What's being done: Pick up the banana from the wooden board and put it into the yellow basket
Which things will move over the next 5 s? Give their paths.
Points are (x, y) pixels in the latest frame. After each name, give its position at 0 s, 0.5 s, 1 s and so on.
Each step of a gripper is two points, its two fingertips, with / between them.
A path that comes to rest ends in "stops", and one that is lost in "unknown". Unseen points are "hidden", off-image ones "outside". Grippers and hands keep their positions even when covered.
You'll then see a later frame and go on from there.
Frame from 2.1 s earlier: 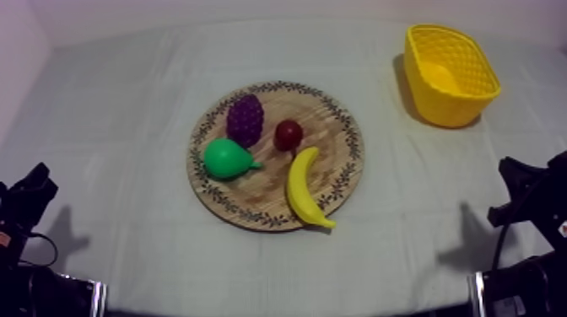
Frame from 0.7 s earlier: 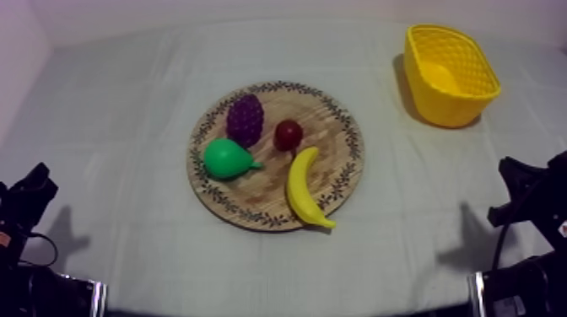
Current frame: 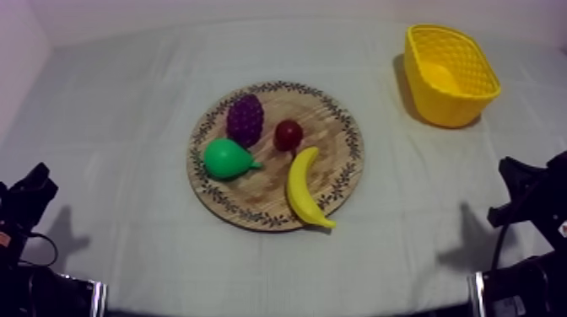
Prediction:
robot's right gripper: (503, 163)/(504, 162) (504, 162)/(504, 162) (507, 152)/(507, 151) (511, 104)/(512, 104) (502, 60)/(503, 60) (471, 59)/(471, 58) (444, 99)/(445, 98) (436, 105)/(438, 102) (411, 118)/(414, 116) (363, 127)/(370, 123) (318, 127)/(327, 125)

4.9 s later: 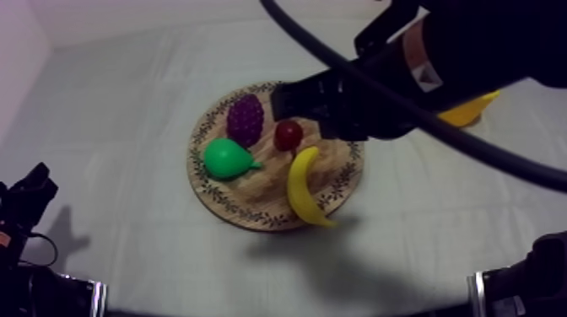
yellow banana: (305, 190) (305, 190) (305, 190) (305, 190) (305, 190) (305, 190) (315, 167) (333, 129) (350, 92) (402, 42) (459, 34)
robot's right gripper: (324, 128)/(334, 126) (293, 134)/(334, 126) (269, 151)/(345, 135) (270, 172)/(336, 156) (268, 185)/(323, 167) (272, 184)/(320, 166) (283, 185)/(311, 174) (294, 177)/(315, 169) (316, 95)/(340, 91) (380, 23)/(402, 23) (447, 16)/(465, 19)

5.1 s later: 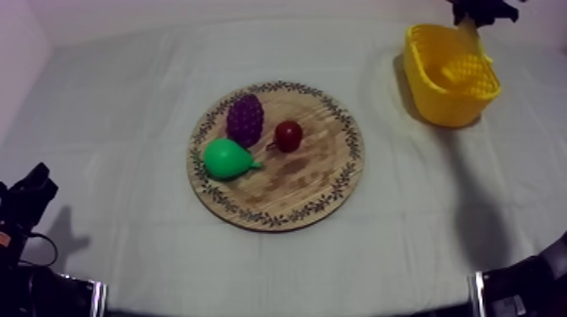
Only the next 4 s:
robot's right gripper: (452, 22)/(470, 25) (446, 50)/(467, 53) (436, 53)/(479, 59) (484, 44)/(487, 45) (527, 57)/(527, 57) (504, 119)/(504, 119) (501, 162)/(501, 161) (508, 164)/(509, 164) (508, 163)/(508, 163)

